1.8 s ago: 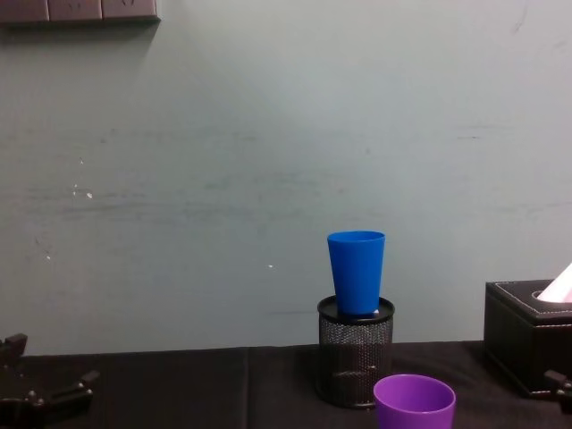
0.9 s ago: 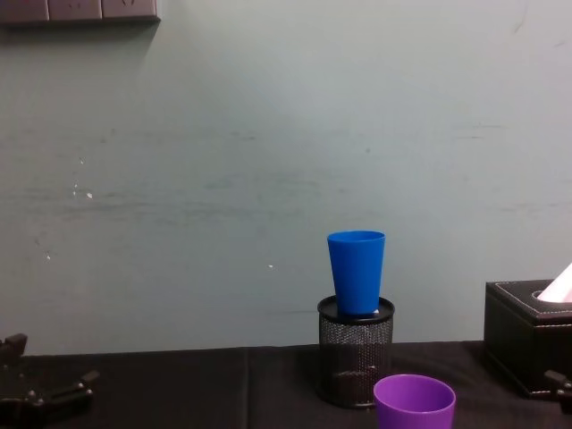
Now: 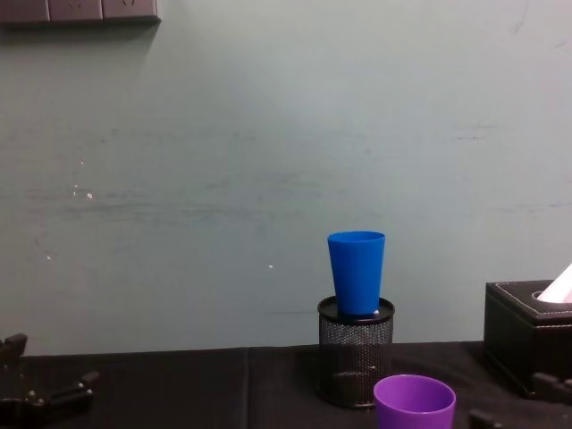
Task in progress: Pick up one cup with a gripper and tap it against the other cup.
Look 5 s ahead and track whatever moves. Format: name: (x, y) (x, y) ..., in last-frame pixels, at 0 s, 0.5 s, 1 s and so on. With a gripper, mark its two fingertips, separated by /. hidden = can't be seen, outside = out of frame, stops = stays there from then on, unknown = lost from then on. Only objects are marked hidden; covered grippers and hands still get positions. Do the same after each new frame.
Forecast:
purple cup: (414, 424) (413, 423) (399, 416) (394, 414) (390, 411) (399, 369) (404, 344) stops
right gripper: (473, 417)/(536, 381) (401, 427)/(469, 395) (365, 424)/(435, 391) (353, 413)/(420, 383) (345, 400)/(410, 375) (355, 351)/(421, 330) (360, 322)/(426, 304) stops

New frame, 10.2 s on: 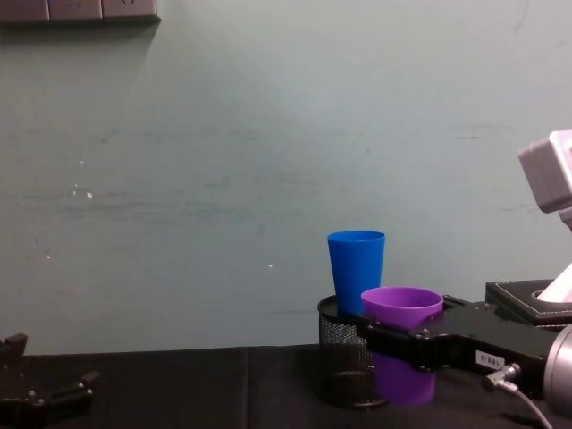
purple cup: (402, 344) (402, 344) (398, 323) (377, 305) (371, 292) (369, 286) stops
right gripper: (358, 323)/(425, 304) (358, 323)/(425, 304) (354, 303)/(415, 285) (337, 287)/(389, 271) (331, 276)/(377, 261) (330, 270)/(375, 256) stops

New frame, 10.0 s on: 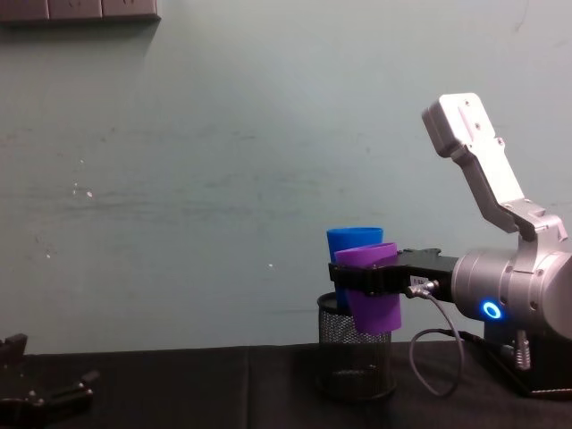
purple cup: (370, 287) (370, 287) (370, 287) (381, 300) (399, 331) (412, 367) (415, 392) (417, 414) (414, 417) (411, 421) (410, 422)
right gripper: (331, 271)/(375, 256) (331, 271)/(375, 256) (331, 271)/(375, 256) (339, 281)/(391, 266) (352, 307)/(414, 290) (362, 342)/(431, 322) (368, 371)/(436, 351) (372, 396)/(440, 375) (368, 403)/(437, 381) (364, 411)/(435, 387) (363, 408)/(439, 382)

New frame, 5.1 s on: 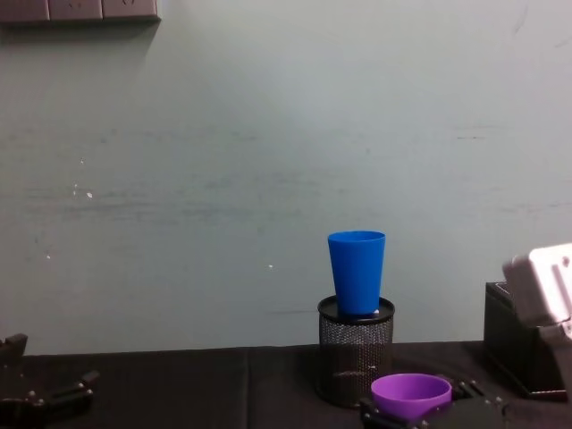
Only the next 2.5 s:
right gripper: (363, 408)/(441, 381) (374, 358)/(452, 339) (436, 341)/(510, 314) (474, 331)/(546, 301) stops

